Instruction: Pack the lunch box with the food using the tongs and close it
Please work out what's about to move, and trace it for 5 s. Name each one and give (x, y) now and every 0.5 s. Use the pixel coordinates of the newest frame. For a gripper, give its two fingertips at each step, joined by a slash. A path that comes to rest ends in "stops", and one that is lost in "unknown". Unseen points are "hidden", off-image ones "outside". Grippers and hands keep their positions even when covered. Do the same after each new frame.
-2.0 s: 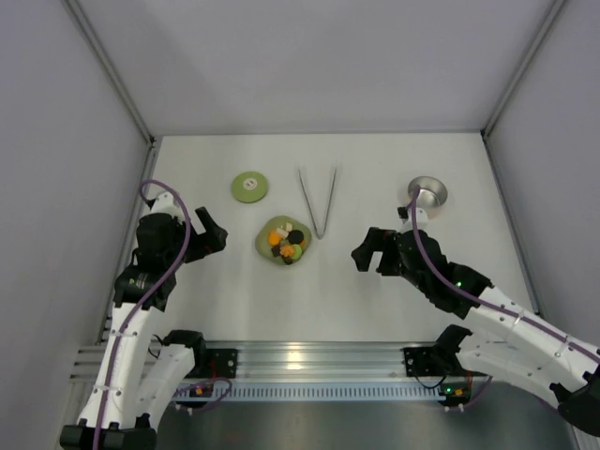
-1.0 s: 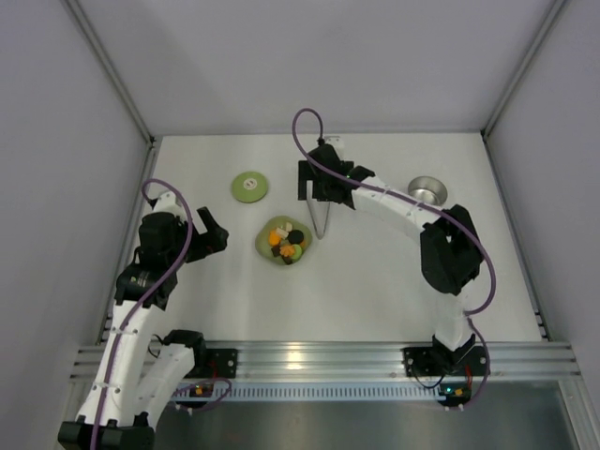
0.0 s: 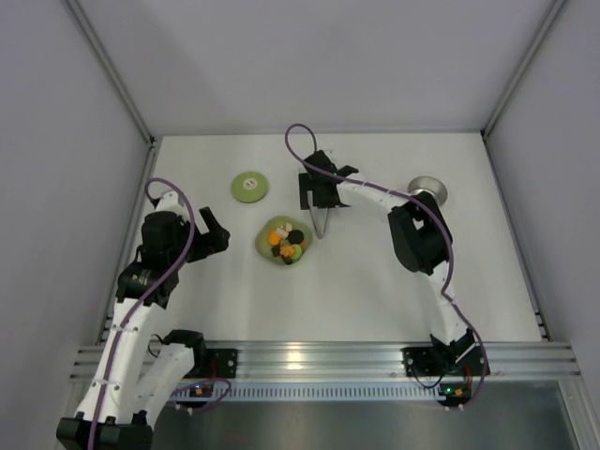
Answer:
metal tongs: (319, 200) (319, 200) (320, 200) (321, 200) (331, 202) (343, 198) (349, 205) (342, 218) (320, 243) (306, 266) (303, 268)
robot's right gripper: (308, 207)/(337, 205) (306, 210)/(334, 207) (308, 210)/(331, 208) (316, 209)/(327, 208) (328, 215)/(339, 214) (337, 212)/(351, 211) (344, 213)/(360, 212) (340, 223)/(355, 221) (316, 253)/(331, 248) (306, 274)/(321, 268) (303, 280)/(317, 273)

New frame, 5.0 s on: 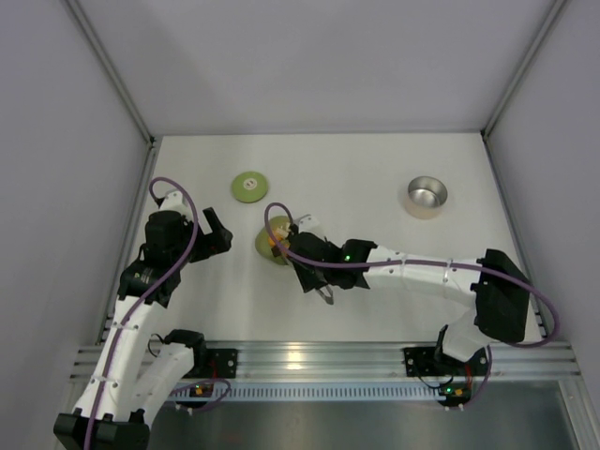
metal tongs: (304, 268) (299, 264) (298, 265) (298, 262) (333, 225) (390, 200) (426, 201) (428, 207) (428, 204) (381, 219) (315, 247)
orange swirl cookie: (286, 247) (282, 244) (282, 244) hidden (336, 185) (384, 179) hidden hidden hidden (424, 202) (424, 202)
robot's right gripper: (304, 280)/(317, 273) (296, 276)/(310, 269) (297, 276)/(308, 270) (297, 272)/(305, 268) (311, 247)/(319, 244) (399, 194)/(408, 196) (425, 211)/(434, 214) (423, 214)/(434, 218) (422, 214)/(436, 218) (375, 215)/(388, 215) (311, 256)/(324, 252)

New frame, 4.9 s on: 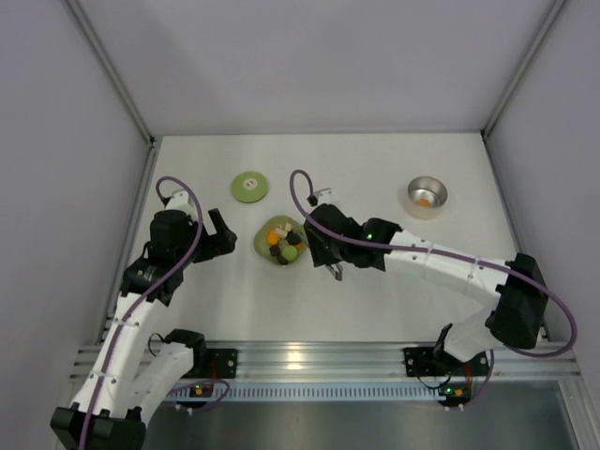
metal tongs: (316, 247) (307, 251) (302, 253) (302, 250) (306, 243) (373, 204) (427, 205) (431, 209) (431, 210) (410, 211) (332, 230)
black round cookie: (294, 237) (294, 237) hidden hidden (292, 219) (367, 178) (424, 183) (427, 190) (420, 199) hidden (419, 200)
robot's right gripper: (314, 254)/(327, 250) (306, 260)/(319, 255) (303, 264)/(316, 259) (303, 263)/(312, 259) (303, 249)/(313, 246) (356, 212)/(366, 212) (425, 211)/(435, 214) (424, 215)/(434, 218) (422, 215)/(436, 218) (409, 215)/(423, 218) (322, 238)/(335, 235)

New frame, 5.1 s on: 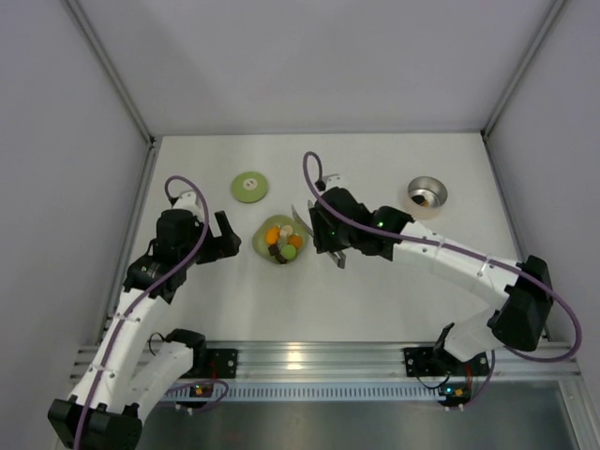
metal tongs: (320, 233) (299, 249) (296, 250) (295, 250) (300, 245) (325, 224) (365, 212) (398, 213) (430, 215) (428, 215) (375, 223)
small white food block: (282, 233) (282, 233) hidden hidden hidden (320, 190) (355, 186) (392, 190) (428, 194) hidden (428, 197)
robot's right gripper: (316, 241)/(328, 238) (296, 258)/(308, 254) (293, 259)/(305, 255) (295, 260)/(303, 256) (294, 257)/(300, 254) (303, 241)/(309, 239) (391, 209)/(397, 210) (430, 221)/(436, 223) (428, 220)/(438, 223) (422, 221)/(434, 224) (373, 226)/(385, 226)

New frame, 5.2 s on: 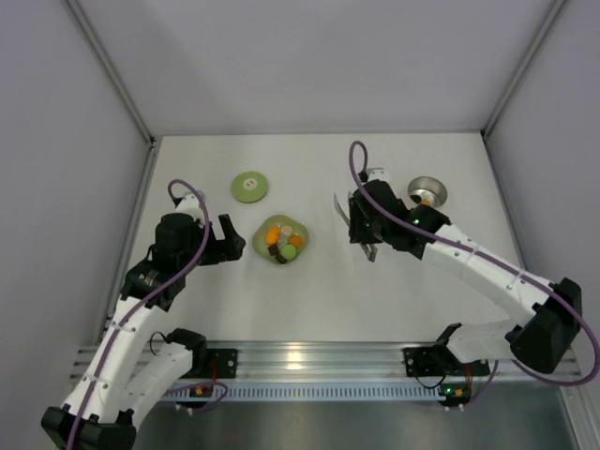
metal tongs: (357, 226) (306, 236) (300, 242) (296, 246) (294, 247) (293, 244) (304, 236) (347, 223) (424, 207) (434, 214) (430, 212)
beige round food piece: (287, 230) (287, 230) (287, 230) hidden hidden hidden hidden (336, 198) (422, 182) (431, 191) hidden
robot's right gripper: (351, 232)/(363, 231) (303, 242)/(315, 239) (301, 249)/(312, 245) (296, 255)/(308, 251) (294, 254)/(304, 251) (295, 253)/(301, 251) (297, 243)/(303, 241) (348, 216)/(354, 215) (422, 213)/(428, 215) (428, 221)/(434, 223) (426, 219)/(439, 224)

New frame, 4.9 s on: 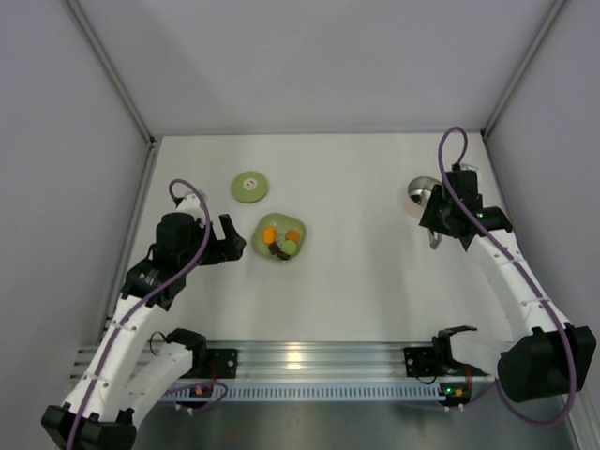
metal tongs: (434, 214) (413, 207) (322, 237) (290, 247) (285, 249) (282, 250) (280, 250) (282, 246) (291, 235) (378, 208) (419, 205)
orange fish-shaped snack: (269, 234) (269, 234) (269, 234) (269, 234) (269, 232) (268, 231) (267, 231) (269, 228) (277, 211) (372, 180) (418, 177)
robot's right gripper: (426, 220)/(439, 224) (410, 211)/(422, 214) (314, 246)/(326, 243) (287, 254)/(301, 249) (283, 259)/(297, 254) (279, 260)/(292, 255) (279, 259)/(288, 256) (282, 255)/(290, 253) (287, 243)/(295, 241) (370, 207)/(378, 208) (426, 218)/(434, 220)

